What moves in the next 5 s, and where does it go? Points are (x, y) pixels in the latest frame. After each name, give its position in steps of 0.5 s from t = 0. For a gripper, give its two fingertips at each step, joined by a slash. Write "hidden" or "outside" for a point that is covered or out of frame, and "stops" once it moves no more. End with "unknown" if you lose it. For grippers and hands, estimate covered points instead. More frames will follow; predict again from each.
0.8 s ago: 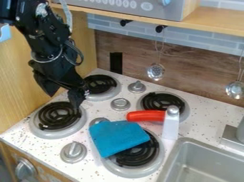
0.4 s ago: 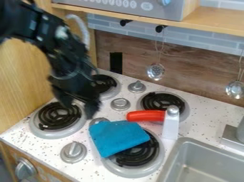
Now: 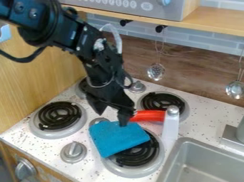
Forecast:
white salt shaker: (171, 123) (171, 123) (171, 123) (171, 123) (171, 123) (171, 123) (169, 123) (161, 116) (151, 104) (134, 94) (94, 93)
red toy sausage: (150, 116) (150, 116) (150, 116) (150, 116) (150, 116) (150, 116) (150, 116) (150, 117) (150, 120) (151, 123) (151, 123)
black robot gripper: (100, 115)/(123, 127) (120, 114)/(145, 122) (139, 113)/(166, 118) (153, 112)/(181, 114) (158, 111)/(185, 114) (159, 116)/(185, 119) (158, 122)/(181, 124) (150, 115)/(170, 117) (138, 104)/(158, 104) (121, 94)/(140, 94) (81, 92)/(101, 94)

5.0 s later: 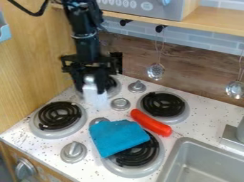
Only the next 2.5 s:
white salt shaker: (94, 93) (85, 90) (86, 93) (87, 97) (98, 96) (110, 95)
black robot gripper: (81, 92)/(101, 94) (73, 89)/(90, 90) (75, 92)/(91, 93) (76, 96)/(92, 96) (77, 99)/(96, 98) (78, 100)/(99, 100)

